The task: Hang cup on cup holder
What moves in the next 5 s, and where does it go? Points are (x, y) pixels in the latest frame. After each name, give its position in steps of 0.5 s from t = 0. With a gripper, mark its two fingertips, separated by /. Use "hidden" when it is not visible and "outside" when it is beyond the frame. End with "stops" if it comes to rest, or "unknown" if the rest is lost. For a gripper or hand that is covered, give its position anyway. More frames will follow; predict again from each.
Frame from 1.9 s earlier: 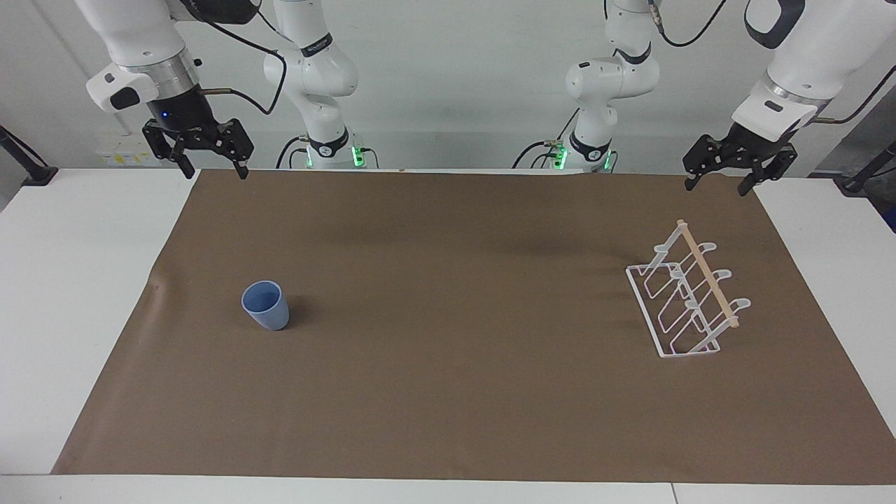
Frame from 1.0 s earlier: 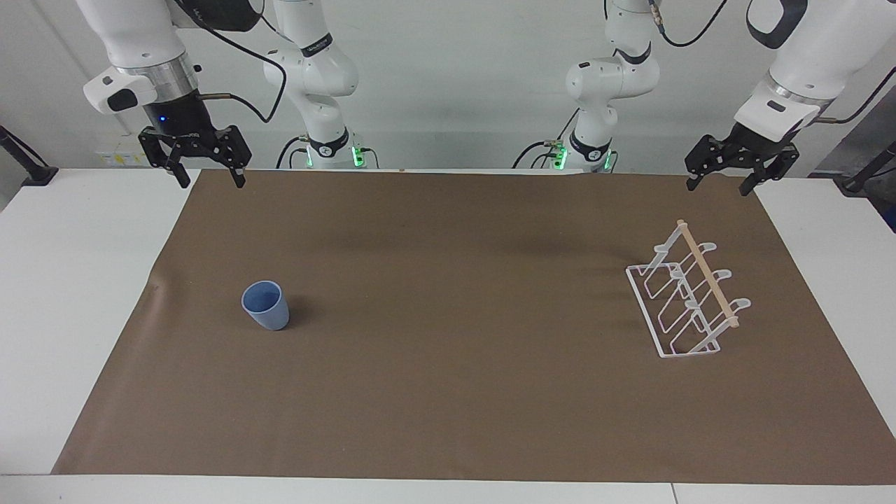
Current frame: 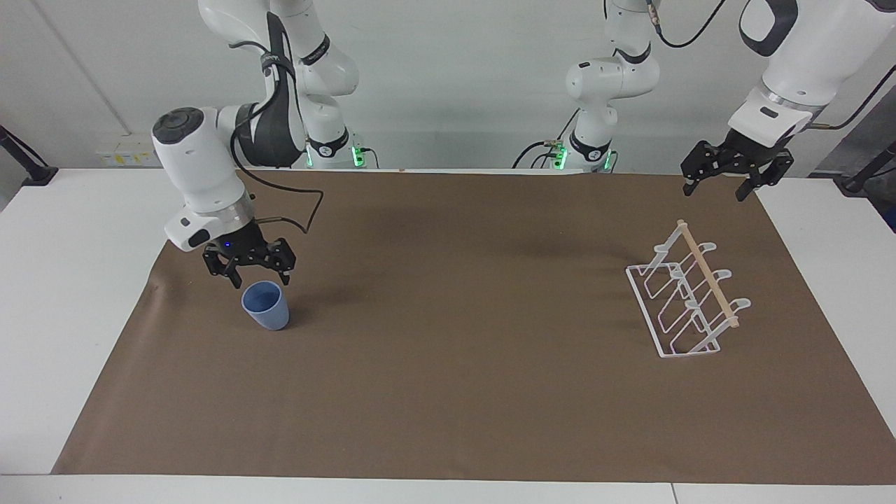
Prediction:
blue cup: (266, 305) (266, 305) (268, 307) (276, 315) (275, 313) (297, 290) (360, 271) (477, 234) (548, 197) (574, 172) (581, 165)
robot's left gripper: (690, 192)/(739, 196) (693, 184)/(742, 188) (692, 183)/(741, 187) (691, 183)/(740, 187) (695, 183)/(744, 187) (694, 183)/(743, 187) (692, 189)/(736, 185) (678, 197)/(695, 182) (680, 194)/(666, 175) (670, 208)/(647, 180) (647, 190)/(636, 161)
robot's right gripper: (249, 291)/(292, 287) (271, 307)/(313, 302) (285, 318)/(317, 314) (296, 319)/(299, 318) (296, 314)/(299, 314) (321, 290)/(324, 289) (420, 255)/(422, 253) (502, 224)/(503, 223) (567, 190)/(568, 189) (597, 158)/(598, 157) (600, 154)/(601, 152)

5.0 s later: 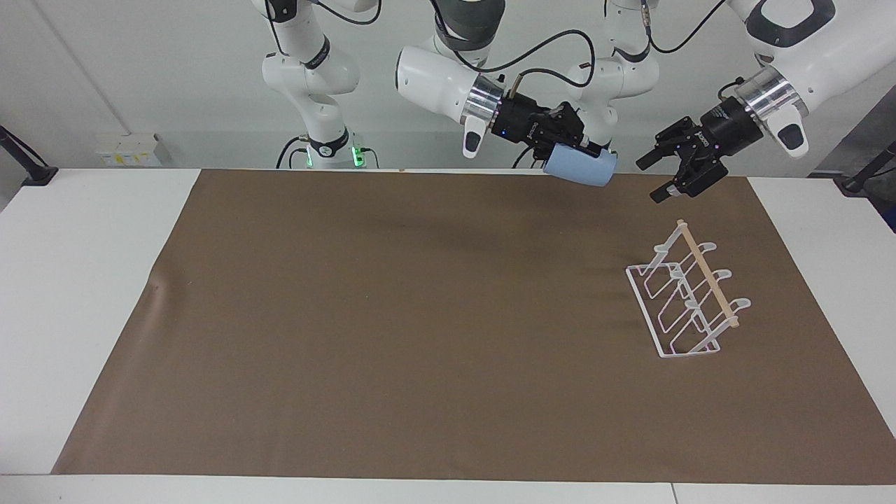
blue cup: (581, 165) (581, 165) (581, 165) (581, 165) (579, 164) (585, 165) (602, 169) (639, 186) (692, 210) (746, 235) (742, 263)
robot's left gripper: (647, 190)/(636, 161) (617, 181)/(611, 149) (603, 181)/(599, 150) (599, 183)/(595, 155) (597, 183)/(595, 160) (598, 184)/(596, 160) (629, 191)/(623, 167) (666, 203)/(662, 180) (729, 227)/(732, 206) (772, 266)/(783, 242) (762, 283)/(773, 258)
robot's right gripper: (600, 154)/(601, 152) (600, 154)/(602, 152) (600, 155)/(601, 153) (600, 155)/(601, 153) (599, 157)/(601, 154) (586, 165)/(605, 142) (576, 175)/(605, 138) (526, 232)/(560, 195) (525, 232)/(559, 196) (516, 240)/(549, 205) (514, 242)/(544, 207)

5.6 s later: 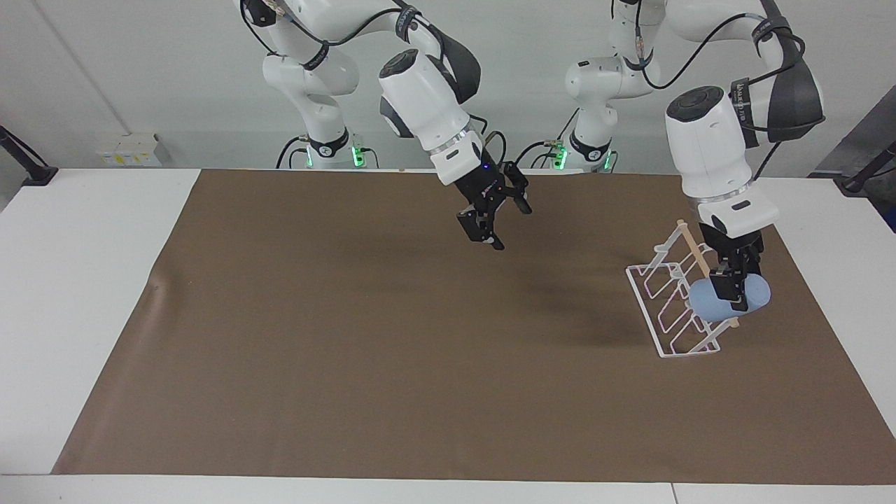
blue cup: (729, 297) (722, 303) (729, 302) (718, 304) (699, 304) (675, 322) stops
robot's left gripper: (742, 311)/(754, 285) (735, 314)/(747, 289) (750, 311)/(760, 285) (731, 315)/(743, 289) (713, 315)/(726, 292) (712, 317)/(729, 288) (697, 308)/(715, 282) (699, 232)/(732, 212) (692, 175)/(742, 169) (697, 172)/(746, 168) (694, 178)/(742, 177)
robot's right gripper: (510, 243)/(540, 209) (427, 279)/(458, 248) (412, 284)/(443, 253) (361, 303)/(400, 275) (257, 318)/(307, 300) (216, 284)/(267, 274) (195, 233)/(247, 227) (200, 216)/(252, 214) (191, 202)/(244, 203) (179, 197)/(231, 199) (171, 196)/(222, 199)

